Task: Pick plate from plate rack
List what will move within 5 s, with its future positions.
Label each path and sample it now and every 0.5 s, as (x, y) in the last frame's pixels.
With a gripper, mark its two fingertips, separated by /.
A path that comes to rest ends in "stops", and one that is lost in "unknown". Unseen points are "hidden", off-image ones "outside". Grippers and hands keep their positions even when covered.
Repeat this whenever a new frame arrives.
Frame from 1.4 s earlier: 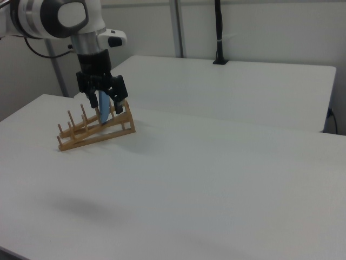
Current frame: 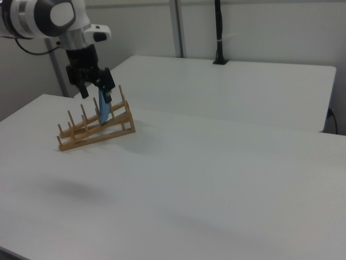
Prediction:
blue plate: (104, 99) (104, 99) (104, 99) (104, 98) (103, 96) (103, 94) (101, 78) (99, 80) (98, 112) (96, 144) (95, 171)
gripper: (109, 103)/(88, 99) (101, 91)/(87, 87) (106, 87)/(93, 86) (108, 94)/(100, 95) (108, 94)/(103, 95) (107, 92)/(106, 93) (105, 76)/(104, 77) (103, 68)/(102, 68) (117, 87)/(116, 86) (127, 128)/(125, 128) (126, 167)/(124, 167)

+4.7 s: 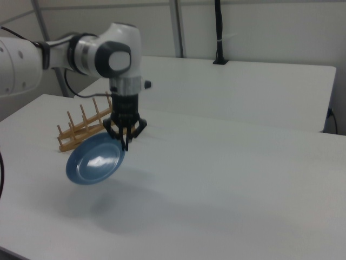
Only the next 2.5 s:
blue plate: (96, 158) (95, 181) (95, 191) (95, 195) stops
gripper: (127, 148)/(125, 148) (125, 176)/(124, 176) (128, 188)/(122, 187) (146, 168)/(119, 168) (139, 122)/(112, 122) (128, 105)/(106, 102)

